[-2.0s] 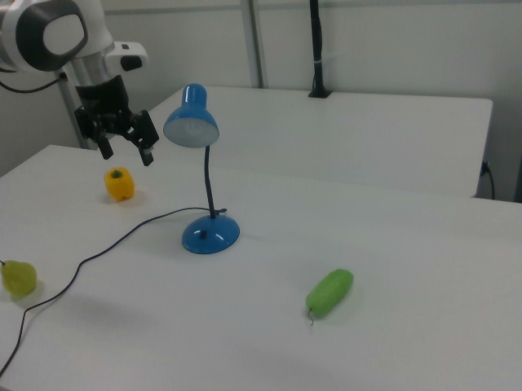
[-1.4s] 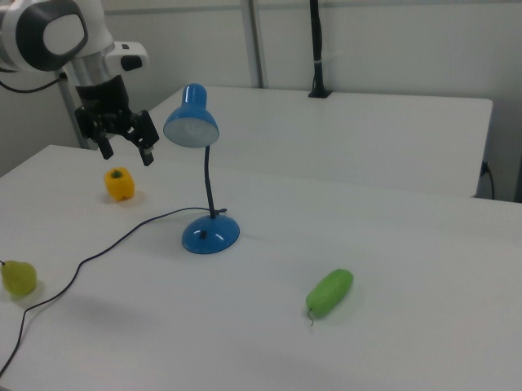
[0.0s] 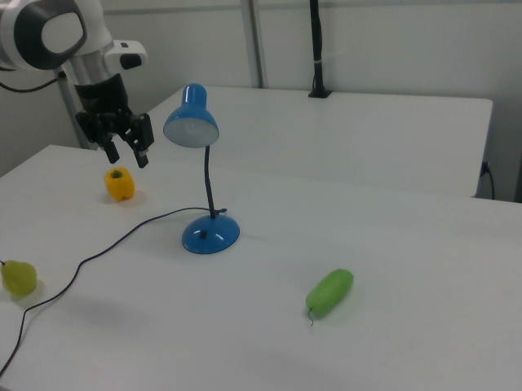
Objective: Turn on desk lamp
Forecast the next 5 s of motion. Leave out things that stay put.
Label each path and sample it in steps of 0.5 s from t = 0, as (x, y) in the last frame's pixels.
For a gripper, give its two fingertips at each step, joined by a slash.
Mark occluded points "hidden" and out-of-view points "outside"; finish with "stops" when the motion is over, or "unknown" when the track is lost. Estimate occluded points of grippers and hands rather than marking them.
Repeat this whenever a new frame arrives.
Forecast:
gripper: (144, 164)/(118, 161) (132, 165)/(127, 164) (129, 165)/(129, 164) (130, 168)/(130, 168) (140, 200)/(139, 200) (155, 220)/(155, 220) (178, 225)/(177, 225) (190, 222)/(190, 222) (198, 224)/(198, 224) (201, 230)/(201, 230) (202, 232)/(201, 232)

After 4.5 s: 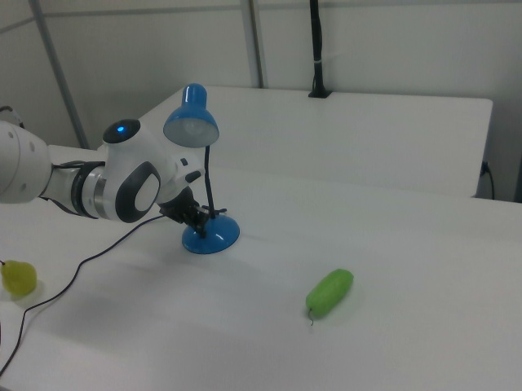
gripper: (201, 230)/(201, 230) (202, 232)/(201, 232) (203, 229)/(203, 229) (204, 228)/(204, 228) (204, 228)/(204, 228) (204, 229)/(204, 228) (205, 229)/(205, 229) (207, 230)/(207, 229) (203, 235)/(202, 235) (183, 254)/(176, 253) (168, 234)/(131, 230)

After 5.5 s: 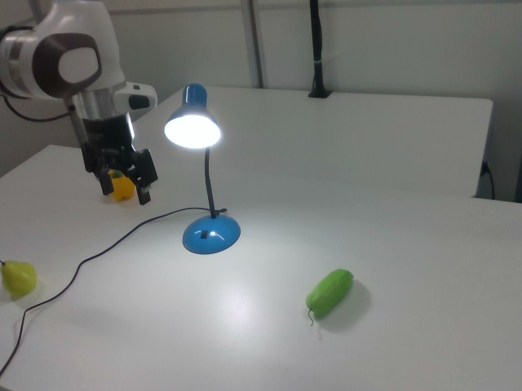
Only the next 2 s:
gripper: (145, 202)/(112, 194) (122, 179)/(89, 167) (129, 167)/(93, 157) (139, 161)/(99, 155) (139, 160)/(99, 155)

